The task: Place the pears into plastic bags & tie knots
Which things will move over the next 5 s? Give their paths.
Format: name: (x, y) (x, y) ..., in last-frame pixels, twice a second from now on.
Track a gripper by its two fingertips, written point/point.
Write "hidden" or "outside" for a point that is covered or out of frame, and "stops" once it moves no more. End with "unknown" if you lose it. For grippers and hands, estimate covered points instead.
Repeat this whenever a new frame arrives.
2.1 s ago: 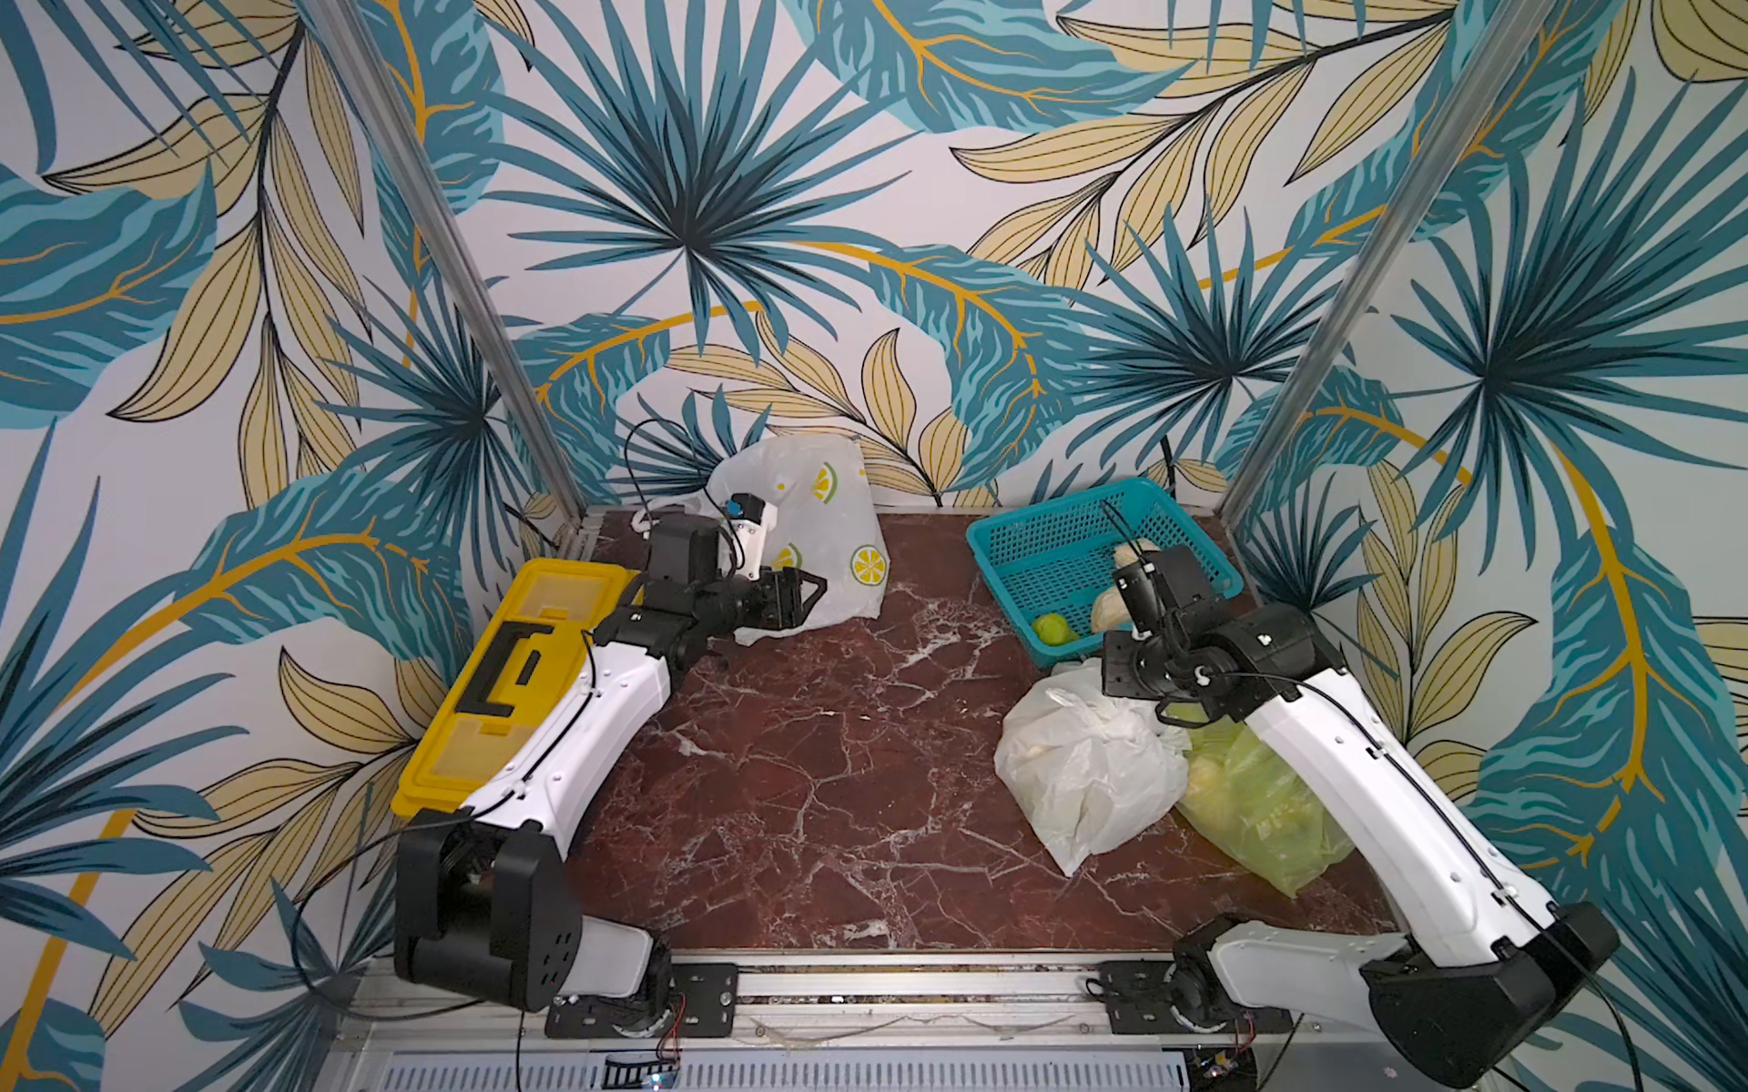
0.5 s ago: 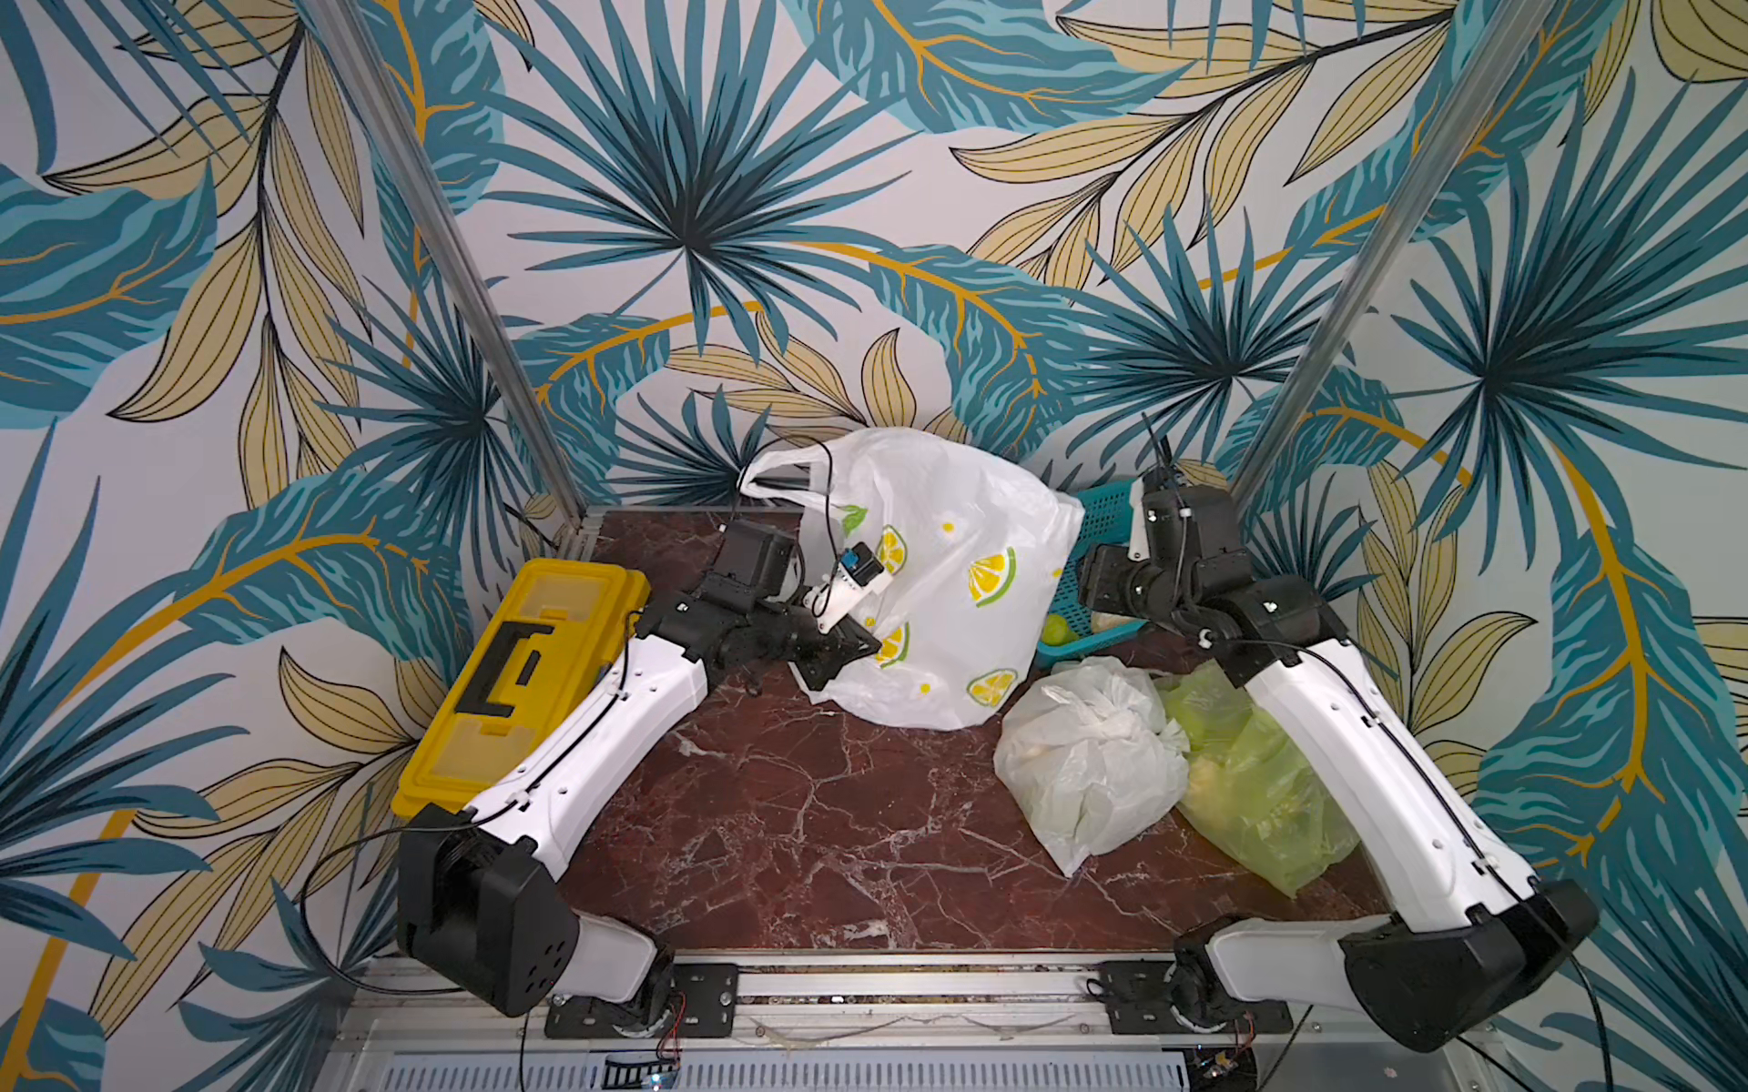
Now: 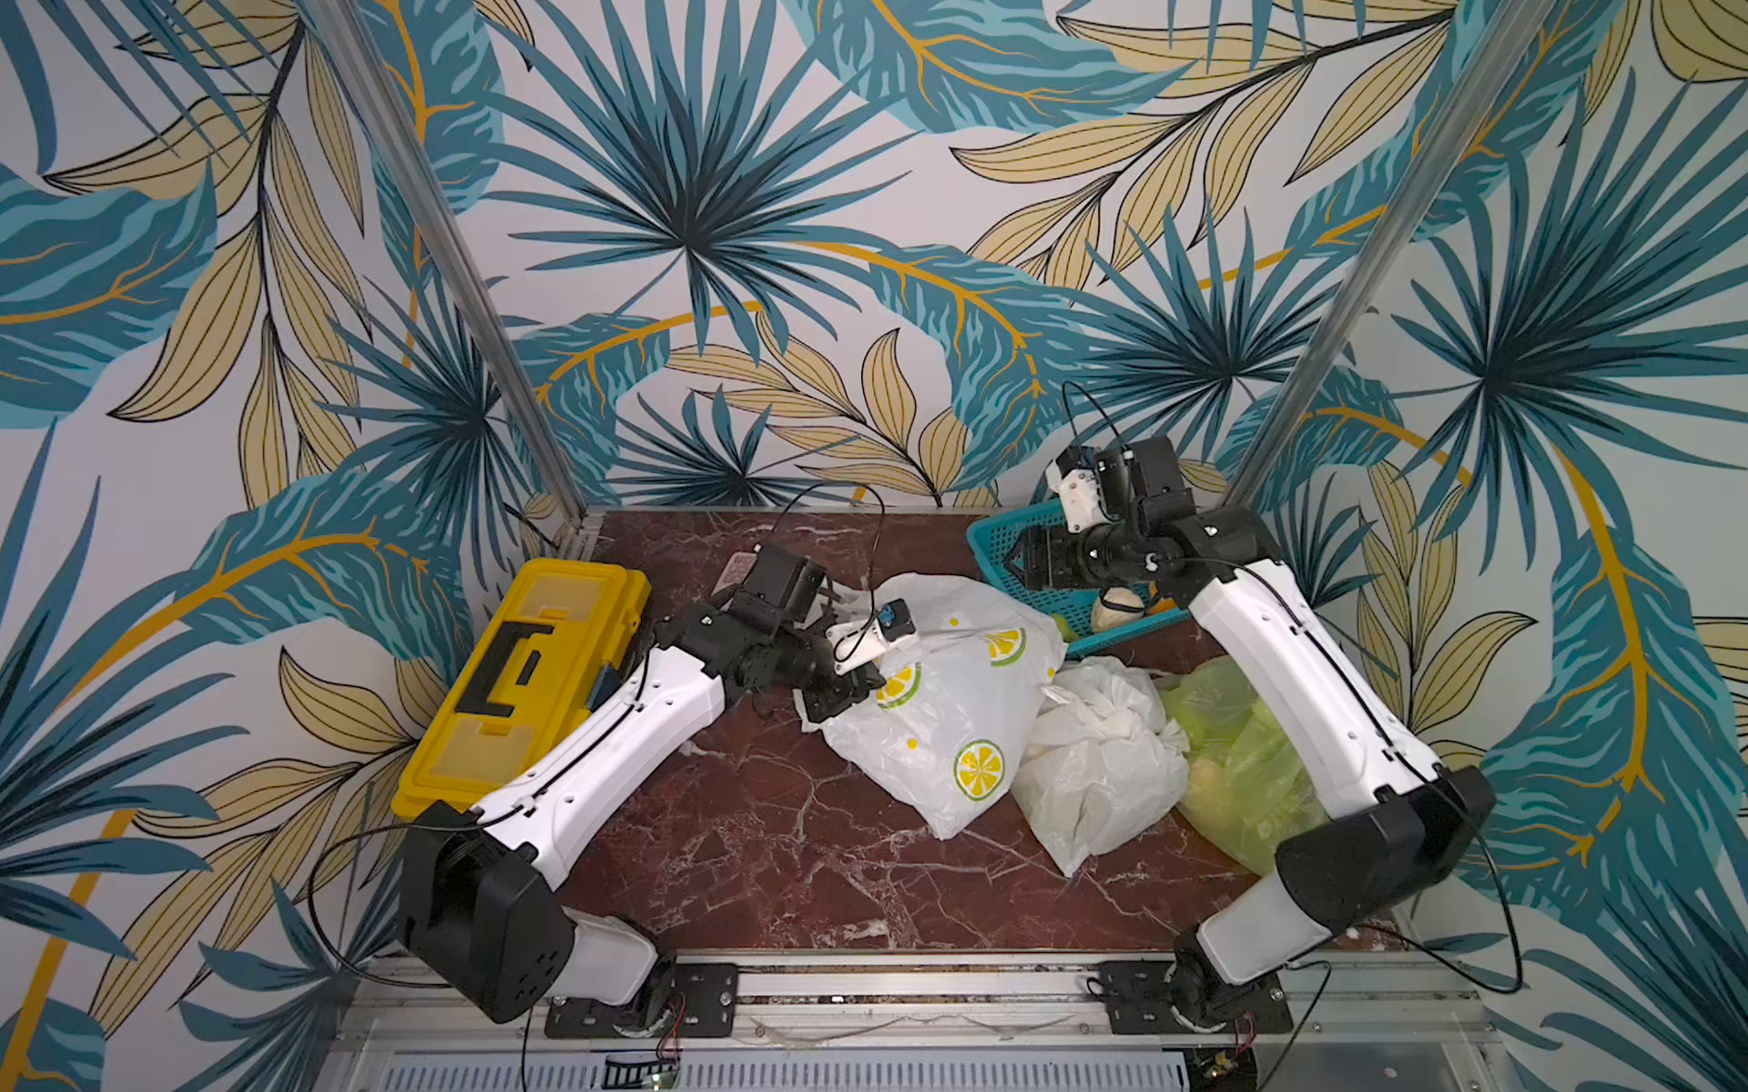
lemon-print plastic bag: (940, 688) (934, 693) (920, 628) (914, 580) (911, 574) (874, 580) (872, 600) (873, 619) (878, 639) (889, 655) (899, 662)
beige pear: hidden hidden hidden hidden (1139, 557) (1139, 557) hidden hidden (1123, 521) (1047, 525) (946, 560)
robot's left gripper: (883, 683)/(883, 685) (875, 679)/(877, 690) (837, 563)/(872, 593) (754, 515)/(807, 507) (812, 511)/(819, 510) (820, 459)/(822, 459) (850, 484)/(852, 485) (851, 510)/(852, 510) (856, 523)/(857, 523) (863, 531)/(864, 532) (897, 537)/(898, 538)
robot's right gripper: (1006, 563)/(1057, 561) (959, 603)/(977, 605) (988, 556)/(988, 556) (1003, 538)/(1004, 538) (1009, 545)/(1012, 546) (1123, 505)/(1159, 528) (1108, 558)/(1159, 565) (1116, 556)/(1162, 560) (1114, 534)/(1142, 543) (1050, 528)/(1080, 537) (894, 573)/(917, 582)

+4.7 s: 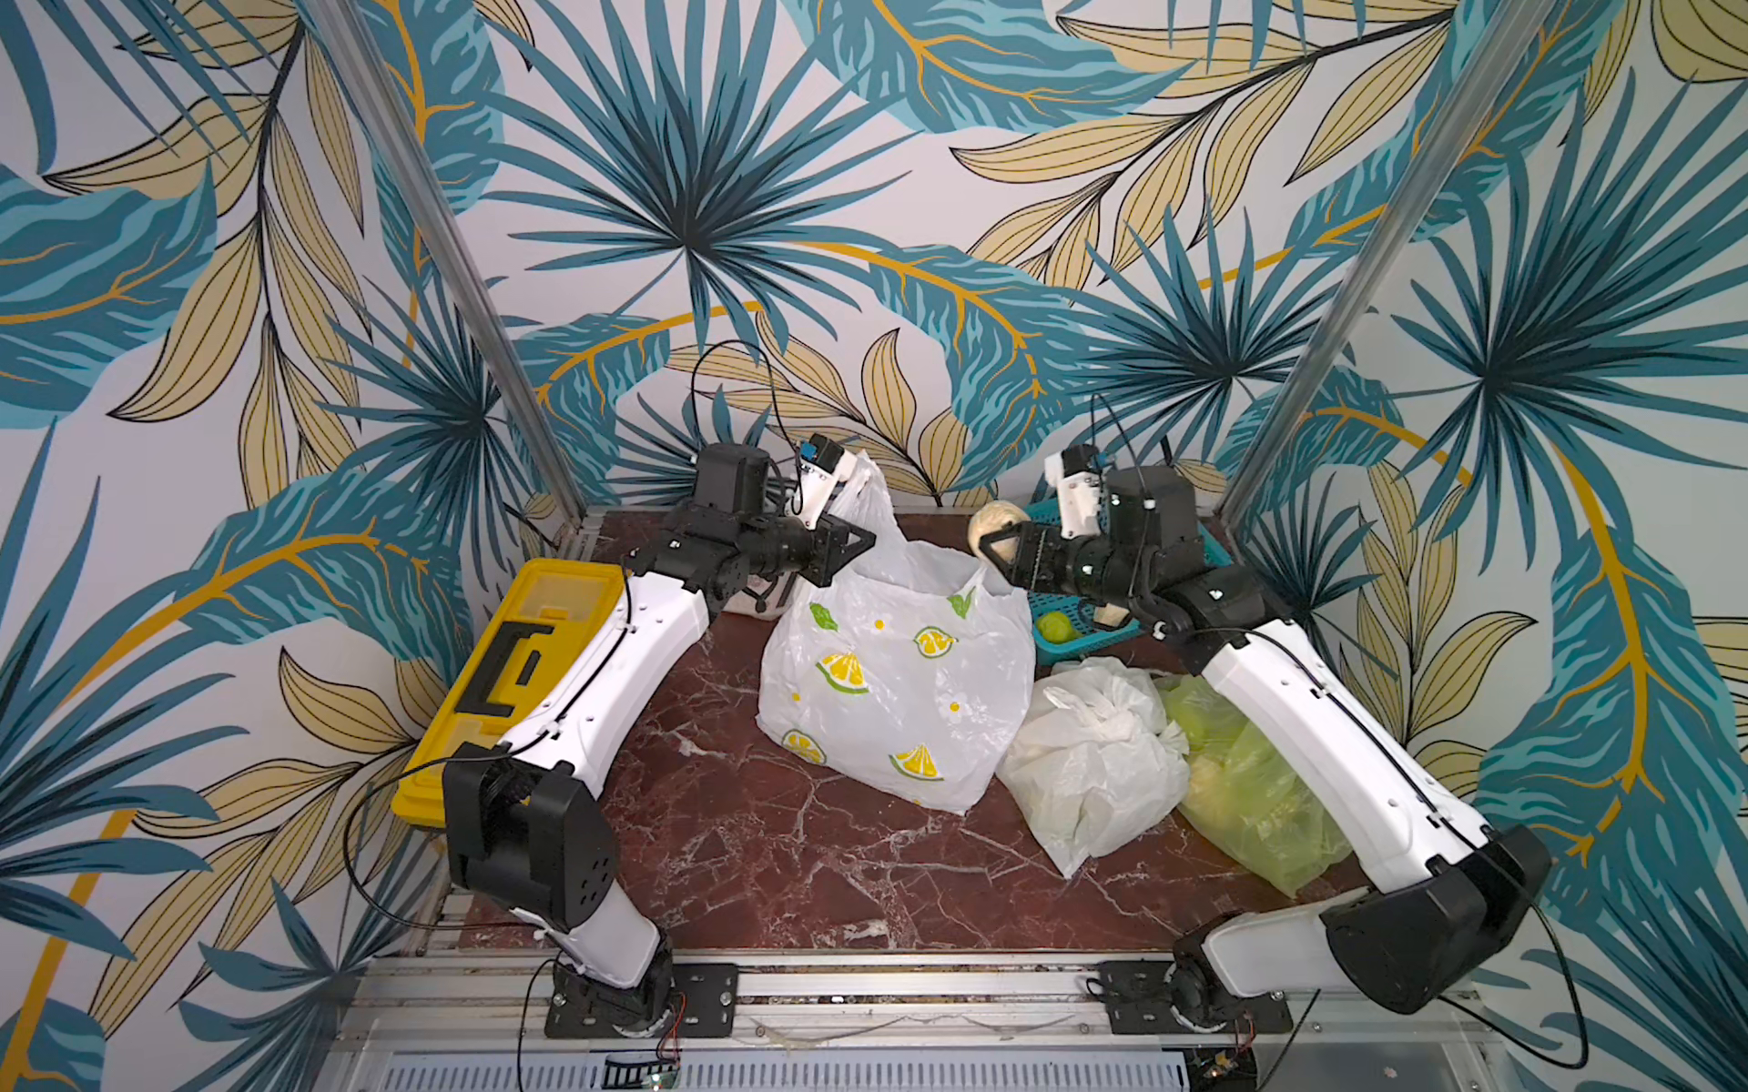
lemon-print plastic bag: (896, 661) (901, 663) (899, 687) (900, 691) stops
beige pear: (997, 527) (912, 581) hidden hidden hidden hidden hidden hidden hidden hidden hidden
beige pear: (1117, 609) hidden (1117, 609) (1115, 604) (1108, 594) (1060, 572) (905, 575) (881, 615) hidden hidden hidden
robot's left gripper: (874, 539)/(875, 540) (898, 540)/(899, 541) (881, 544)/(882, 544) (874, 562)/(875, 563) (868, 564)/(869, 565) (861, 564)/(863, 564) (870, 554)/(871, 554) (874, 558)/(876, 558) (892, 567)/(893, 568) (877, 565)/(878, 566) (844, 558)/(845, 559)
robot's right gripper: (984, 543)/(1013, 546) (893, 594)/(916, 605) (970, 555)/(1007, 568) (1103, 561)/(1154, 574) (1095, 589)/(1119, 598) (1074, 555)/(1099, 566) (884, 554)/(910, 560) (876, 623)/(904, 630) (868, 584)/(891, 601) (886, 606)/(932, 620) (1122, 528)/(1175, 542)

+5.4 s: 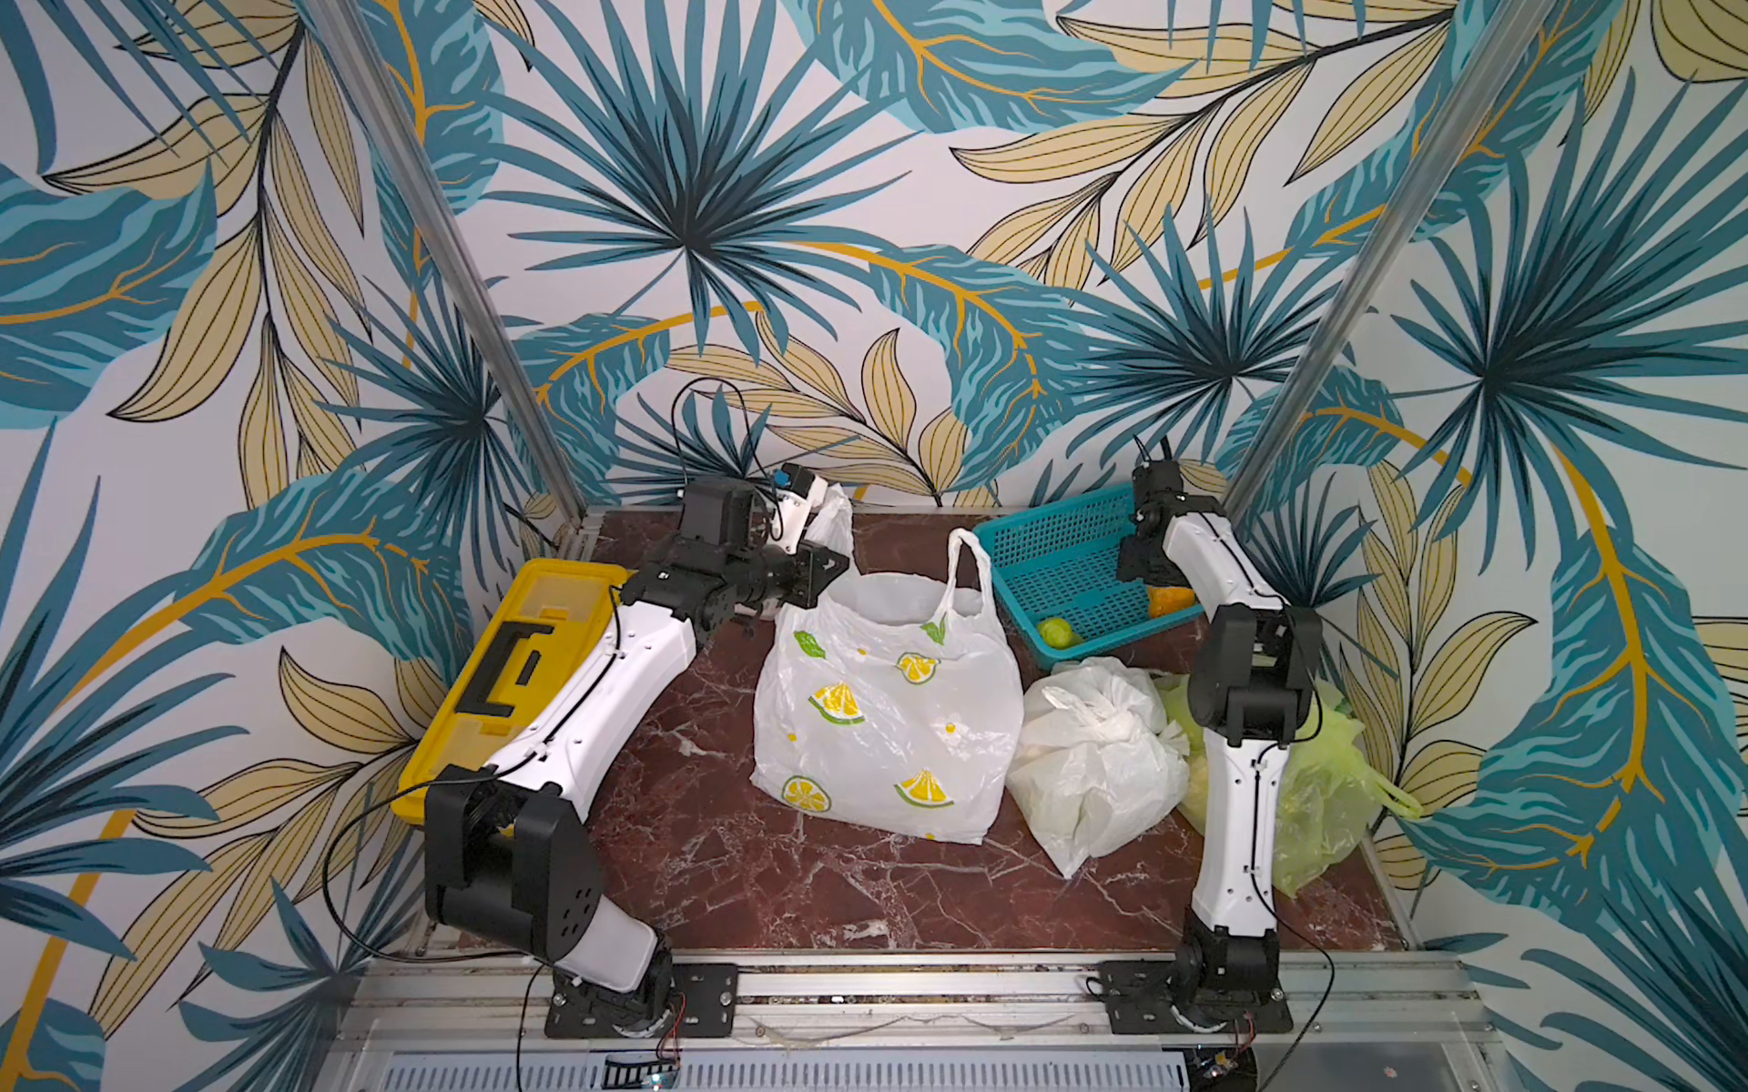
orange pear: (1169, 592) (1099, 583) (983, 568) (899, 627) (884, 639) (868, 631) (844, 620) hidden hidden hidden hidden
robot's right gripper: (1139, 574)/(1189, 579) (1151, 582)/(1174, 584) (972, 527)/(999, 531) (862, 606)/(885, 615) (864, 616)/(888, 621) (853, 602)/(880, 611) (835, 595)/(861, 609) (814, 608)/(852, 627) (931, 539)/(977, 553) (1063, 597)/(1115, 600) (1066, 626)/(1089, 626)

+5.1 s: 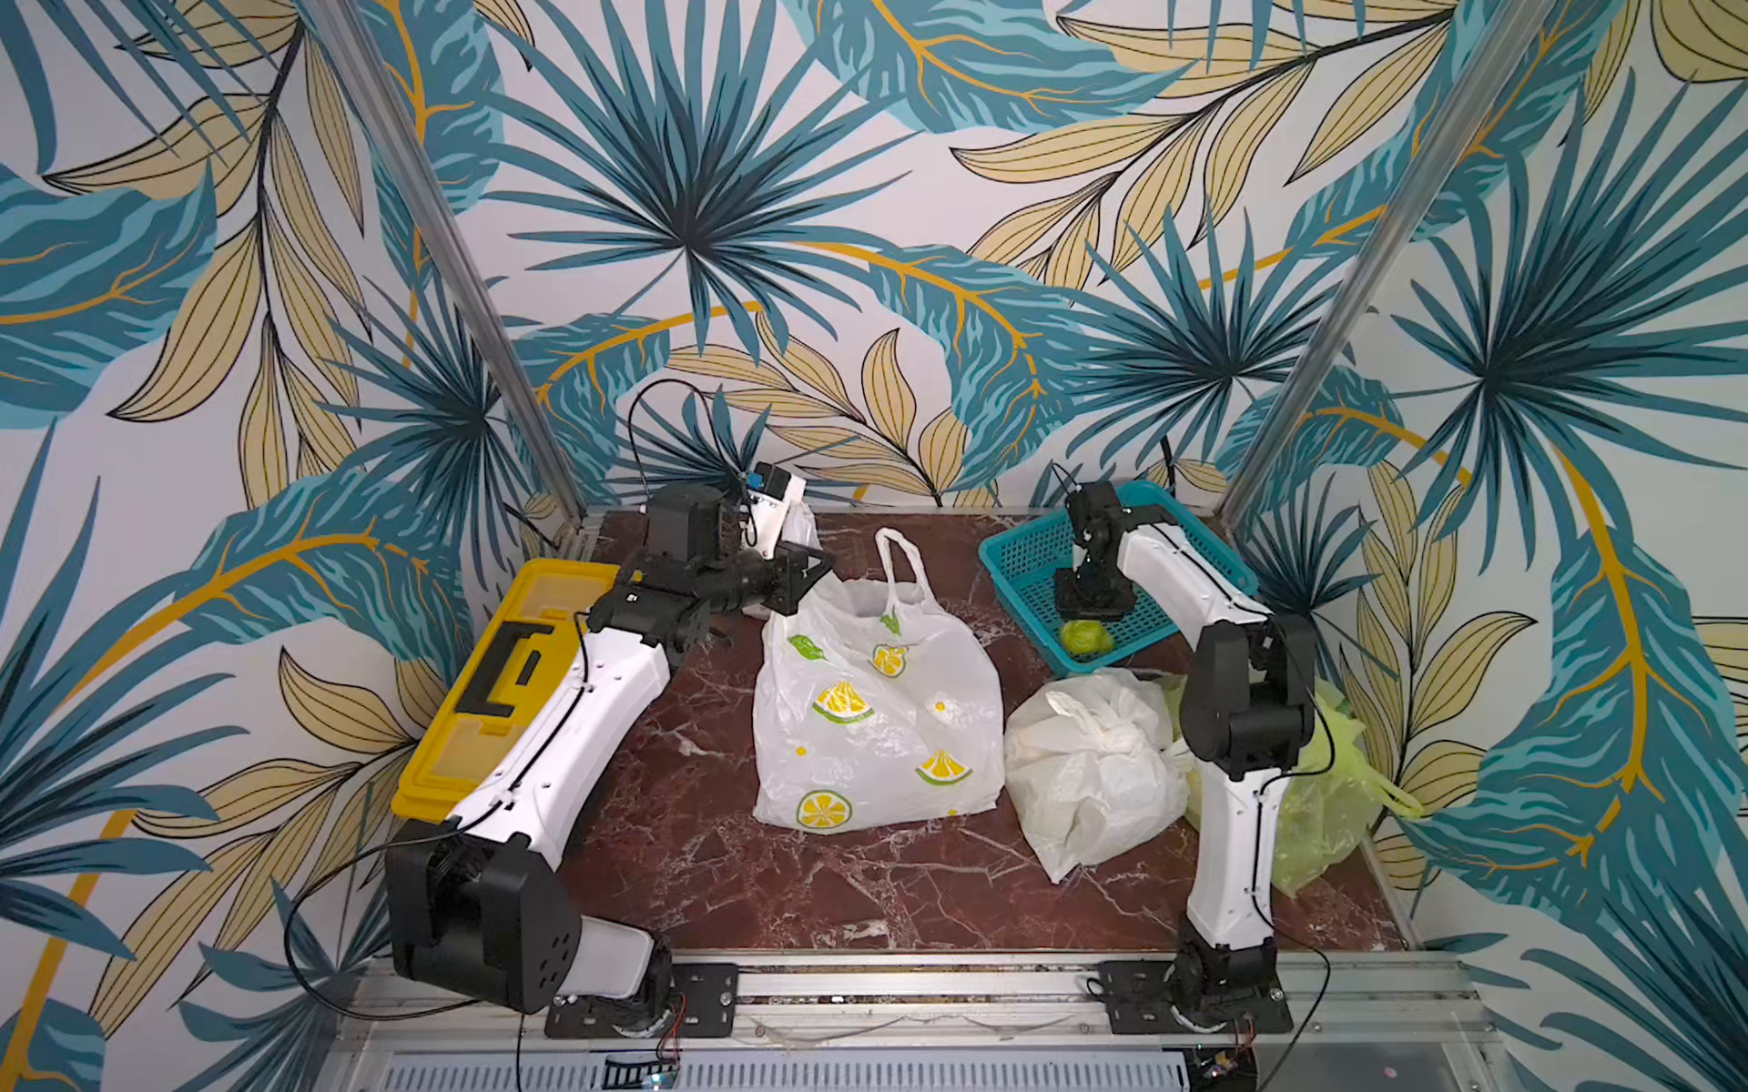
lemon-print plastic bag: (877, 699) (877, 699) (872, 711) (867, 724) (870, 732) (874, 735) (876, 743) (871, 738) (857, 708) (854, 686) (877, 722)
green pear: (1084, 636) (1073, 587) (962, 609) (850, 632) (842, 647) hidden hidden hidden hidden hidden hidden
robot's left gripper: (831, 559)/(832, 559) (835, 561)/(836, 561) (838, 570)/(839, 570) (838, 595)/(839, 596) (827, 609)/(828, 609) (830, 609)/(831, 610) (829, 639)/(830, 640) (832, 638)/(833, 639) (794, 589)/(795, 590) (808, 587)/(809, 588) (858, 631)/(858, 632)
robot's right gripper: (1068, 617)/(1093, 618) (1055, 565)/(1081, 569) (831, 589)/(855, 597) (826, 620)/(848, 631) (806, 643)/(828, 656) (868, 610)/(907, 620) (851, 617)/(890, 614) (856, 648)/(889, 623) (924, 581)/(924, 581) (948, 596)/(948, 596) (955, 558)/(983, 561)

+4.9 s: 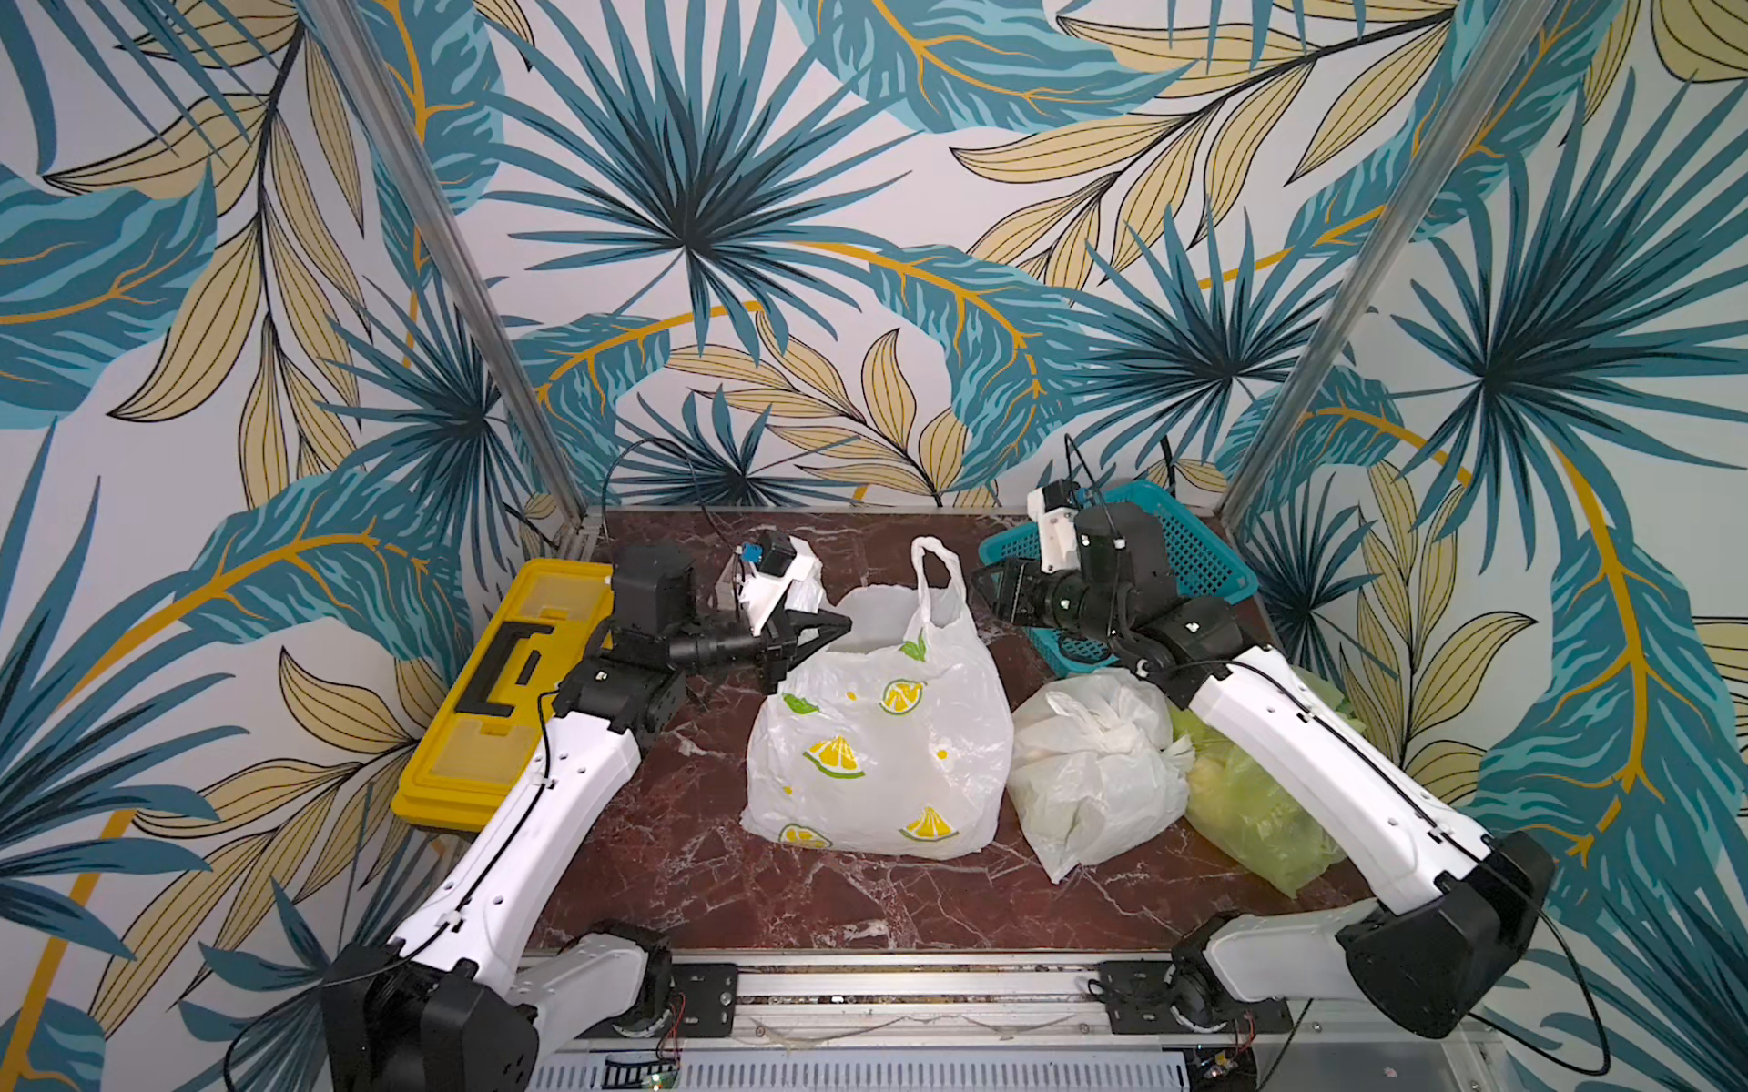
robot's left gripper: (850, 624)/(850, 625) (873, 651)/(873, 653) (880, 656)/(880, 658) (866, 644)/(877, 672) (812, 599)/(854, 649) (847, 584)/(868, 624) (873, 600)/(883, 630) (866, 607)/(867, 608) (864, 603)/(865, 604) (838, 585)/(839, 585) (820, 570)/(821, 570)
robot's right gripper: (971, 578)/(997, 581) (860, 584)/(888, 601) (841, 576)/(872, 593) (850, 581)/(853, 582) (858, 548)/(863, 549) (842, 570)/(850, 571) (833, 571)/(840, 573) (908, 545)/(924, 555) (960, 599)/(983, 607) (950, 591)/(951, 591) (967, 569)/(968, 569)

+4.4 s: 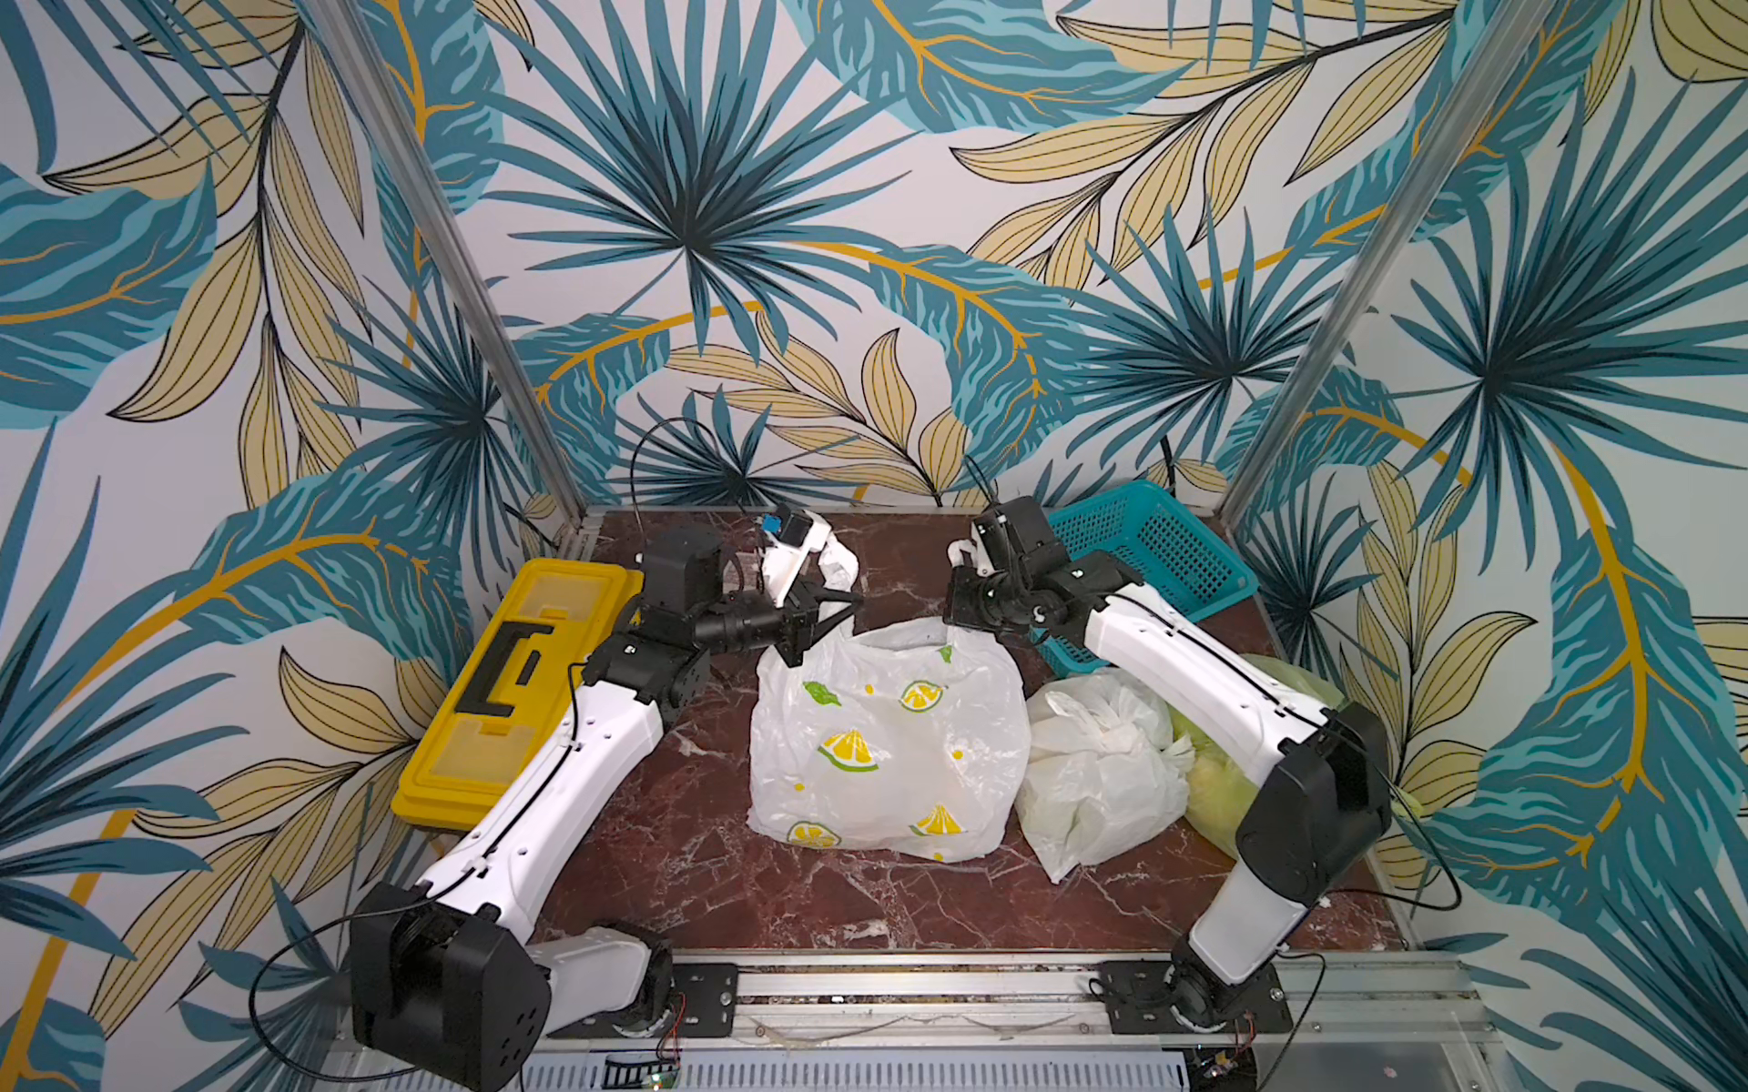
lemon-print plastic bag: (885, 732) (877, 718) (869, 704) (865, 700) (864, 701) (863, 703) (862, 700) (867, 682) (877, 678) (877, 679) (875, 662)
robot's left gripper: (860, 599)/(861, 600) (817, 567)/(818, 568) (827, 591)/(828, 591) (828, 591)/(829, 592) (831, 597)/(832, 597) (834, 599)/(835, 600) (826, 594)/(827, 595) (821, 583)/(822, 583) (842, 604)/(843, 605) (847, 607)/(848, 607) (828, 596)/(829, 597)
robot's right gripper: (952, 605)/(952, 605) (971, 567)/(972, 567) (948, 586)/(952, 587) (944, 582)/(972, 581) (980, 591)/(1033, 586) (882, 603)/(939, 581) (885, 598)/(898, 592) (928, 596)/(928, 596) (935, 572)/(965, 566) (890, 553)/(920, 552) (900, 543)/(900, 543)

